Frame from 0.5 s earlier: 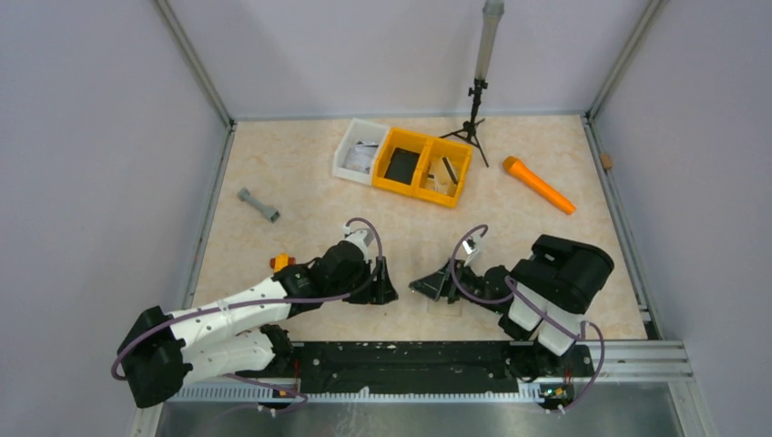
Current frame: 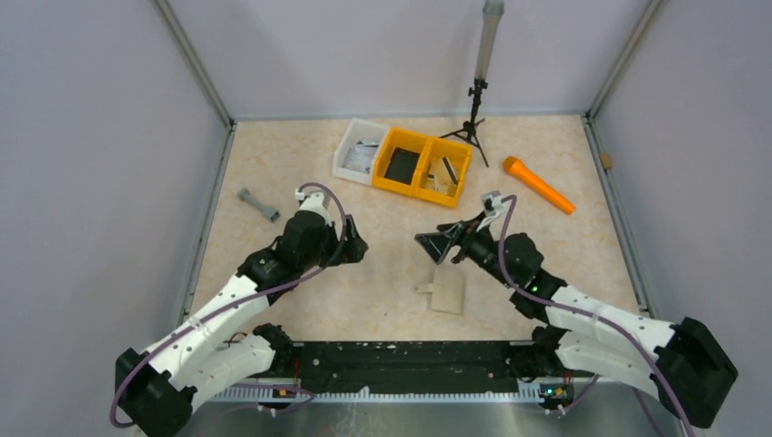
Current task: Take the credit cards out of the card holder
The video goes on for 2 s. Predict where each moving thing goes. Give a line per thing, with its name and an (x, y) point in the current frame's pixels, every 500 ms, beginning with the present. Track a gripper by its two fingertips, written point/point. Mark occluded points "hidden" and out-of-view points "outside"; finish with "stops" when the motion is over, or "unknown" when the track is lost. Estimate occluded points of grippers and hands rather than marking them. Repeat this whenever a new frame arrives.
robot's left gripper: (333, 247)/(365, 244) (268, 224)/(301, 212) (253, 227)/(282, 217) (258, 216)/(290, 209) (260, 213)/(292, 206)
robot's right gripper: (419, 233)/(438, 226) (503, 208)/(534, 217) (521, 219)/(553, 225) (521, 215)/(552, 220) (521, 208)/(555, 214)

